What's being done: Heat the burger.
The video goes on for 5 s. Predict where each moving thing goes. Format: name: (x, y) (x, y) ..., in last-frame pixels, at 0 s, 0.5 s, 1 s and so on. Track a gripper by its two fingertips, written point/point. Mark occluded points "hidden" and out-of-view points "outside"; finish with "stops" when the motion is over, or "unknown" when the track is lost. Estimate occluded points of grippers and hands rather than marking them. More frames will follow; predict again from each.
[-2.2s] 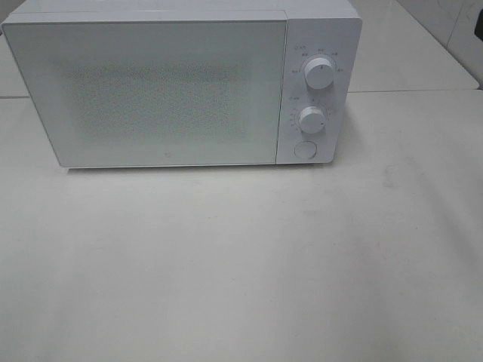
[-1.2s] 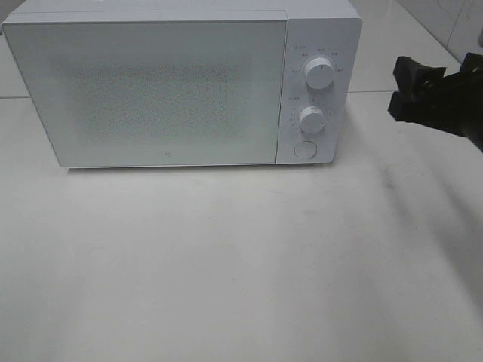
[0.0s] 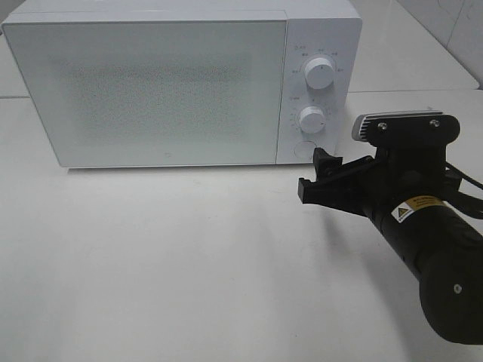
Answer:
white microwave door: (154, 92) (154, 92) (154, 92) (154, 92) (154, 92) (154, 92) (154, 92) (154, 92) (154, 92) (154, 95) (133, 121)
right gripper: (315, 150)/(322, 150) (332, 142)/(336, 146) (336, 155)/(338, 161) (331, 161)/(332, 170) (314, 160)/(315, 167) (304, 154)/(304, 162) (303, 149)/(304, 156) (303, 149)/(304, 156) (302, 147)/(303, 154) stops

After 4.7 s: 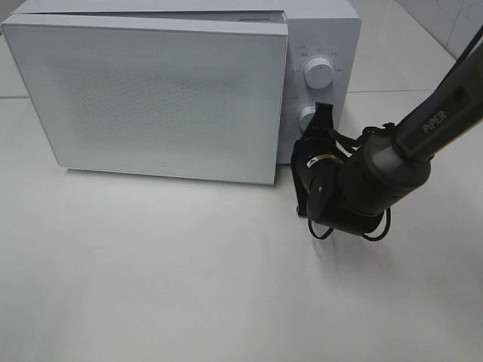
white microwave door: (154, 100) (115, 139) (94, 155) (89, 157) stops
right gripper: (301, 144)/(302, 151) (301, 144)/(302, 151) (302, 142)/(302, 149) (297, 137)/(298, 144) (295, 142)/(296, 148) (295, 153)/(297, 158) (292, 181)/(295, 176) (307, 215)/(306, 207) (334, 209)/(329, 199) (371, 202)/(355, 183) (376, 202)/(357, 165)

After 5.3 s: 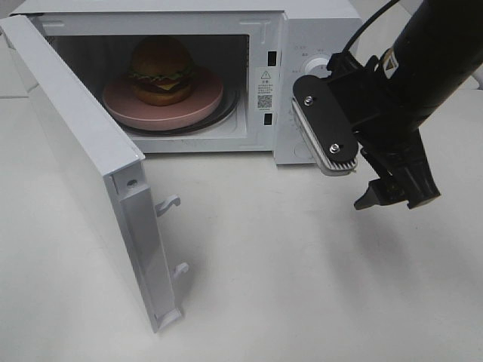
pink plate: (163, 98) (163, 98) (163, 98) (163, 98) (163, 98) (163, 98) (163, 98) (166, 97) (170, 95) (164, 99) (159, 109)
burger: (162, 71) (162, 71) (162, 71) (162, 71) (162, 71) (162, 71) (162, 71) (166, 70) (172, 67) (165, 70) (156, 78)
right gripper: (357, 207)/(343, 157) (294, 167)/(283, 125) (263, 149)/(255, 106) (239, 150)/(232, 105) (215, 152)/(209, 104) (197, 148)/(192, 102) (188, 141)/(183, 99) (183, 132)/(180, 101) (179, 122)/(177, 106) (172, 124)/(170, 116) (172, 135)/(169, 127)

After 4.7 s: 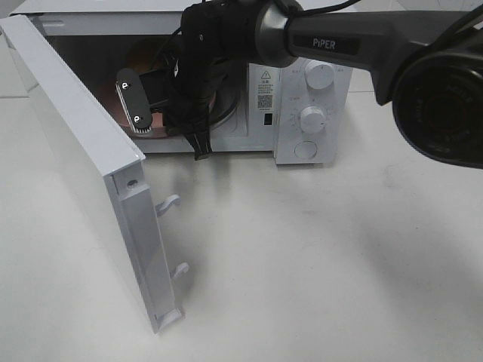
pink plate: (157, 104) (160, 112) (169, 116) (177, 120) (205, 141) (253, 161) (305, 169) (368, 165) (439, 151) (481, 155) (481, 186)
burger: (156, 74) (155, 81) (163, 85) (173, 85) (199, 107) (244, 120) (293, 122) (359, 121) (436, 119) (481, 117) hidden
right gripper: (168, 130)/(165, 122) (174, 138)/(172, 130) (192, 141)/(190, 133) (211, 143)/(209, 135) (245, 167)/(244, 158) (306, 198)/(303, 187) (362, 220)/(356, 207) outside outside outside (457, 219)/(457, 209)

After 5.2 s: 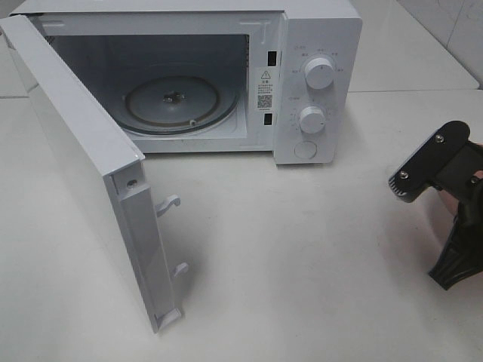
pink plate: (481, 198) (481, 218) (479, 234) stops
right gripper: (457, 219)/(457, 209) (451, 239)/(451, 229) (446, 256)/(448, 245) (442, 262)/(452, 241) (427, 268)/(457, 237) (414, 243)/(457, 245) outside outside outside outside outside

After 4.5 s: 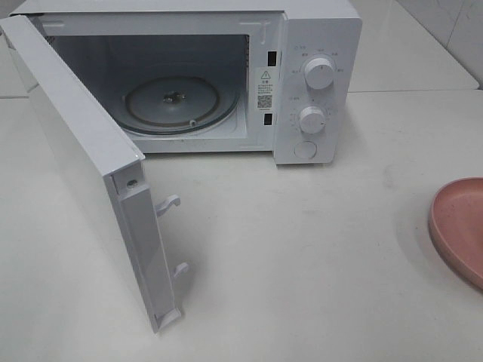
white microwave door: (89, 157) (89, 157) (89, 157) (89, 157) (89, 157) (89, 157) (89, 157) (89, 157) (121, 128) (154, 100) (154, 94)
left gripper: outside outside outside outside outside outside outside (0, 119)/(4, 124) (63, 96)/(69, 99) (127, 72)/(134, 74) (174, 75)/(182, 76)

